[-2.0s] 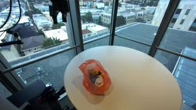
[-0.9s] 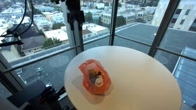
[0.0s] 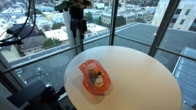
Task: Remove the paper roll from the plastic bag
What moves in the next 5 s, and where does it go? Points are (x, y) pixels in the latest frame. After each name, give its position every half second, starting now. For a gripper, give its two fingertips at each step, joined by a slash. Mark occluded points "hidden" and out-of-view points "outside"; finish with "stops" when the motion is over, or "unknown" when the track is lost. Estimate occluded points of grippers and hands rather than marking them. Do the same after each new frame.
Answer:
gripper: (82, 39)/(75, 38) (86, 44)/(79, 41) (88, 55)/(82, 51) (93, 62)/(88, 56) (95, 65)/(90, 59) (99, 68)/(94, 61) (98, 72)/(94, 65) (96, 73)/(92, 66) (93, 72)/(90, 66) (92, 71)/(91, 69) (93, 68)/(91, 65)

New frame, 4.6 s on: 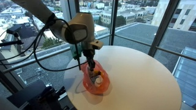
white paper roll: (91, 73) (92, 70) (99, 67) (105, 72) (111, 77) (116, 82) (117, 89) (117, 94) stops
gripper: (92, 71)/(91, 68) (93, 66)/(92, 64) (100, 64)/(99, 61) (111, 62)/(109, 59) (118, 69)/(116, 65) (117, 80)/(116, 75) (117, 88)/(115, 83) (119, 93)/(119, 88) (120, 95)/(119, 85) (114, 88)/(112, 76) (101, 73)/(98, 64)

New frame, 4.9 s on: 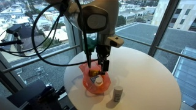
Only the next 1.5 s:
gripper: (103, 75)/(100, 66) (91, 65)/(85, 57) (86, 53)/(78, 47) (85, 46)/(77, 41)

